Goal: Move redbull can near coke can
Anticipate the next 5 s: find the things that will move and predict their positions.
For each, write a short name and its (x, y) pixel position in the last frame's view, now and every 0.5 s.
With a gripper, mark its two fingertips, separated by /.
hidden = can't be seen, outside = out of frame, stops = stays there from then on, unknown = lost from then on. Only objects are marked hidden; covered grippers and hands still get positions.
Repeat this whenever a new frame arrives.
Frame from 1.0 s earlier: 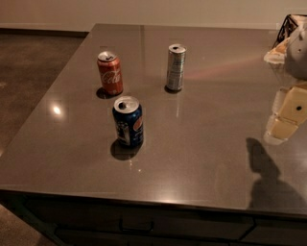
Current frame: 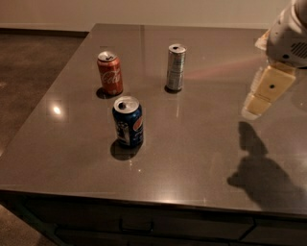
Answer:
silver Red Bull can: (176, 68) (176, 68) (176, 68) (176, 68) (176, 68) (176, 68) (176, 68) (173, 67) (165, 64) (149, 65) (134, 65)
robot gripper: (248, 115)/(257, 44) (230, 94)/(246, 33) (211, 79)/(232, 25) (199, 71)/(222, 26) (190, 68)/(214, 29) (179, 70)/(201, 32) (171, 70)/(188, 37) (167, 63)/(173, 48) (158, 59)/(164, 47) (142, 59)/(147, 47) (126, 59)/(130, 47)

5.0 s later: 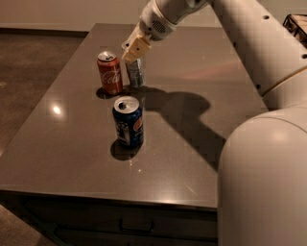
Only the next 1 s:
robot gripper: (126, 59)/(130, 47) (123, 64)/(127, 49) (123, 67)/(128, 48)

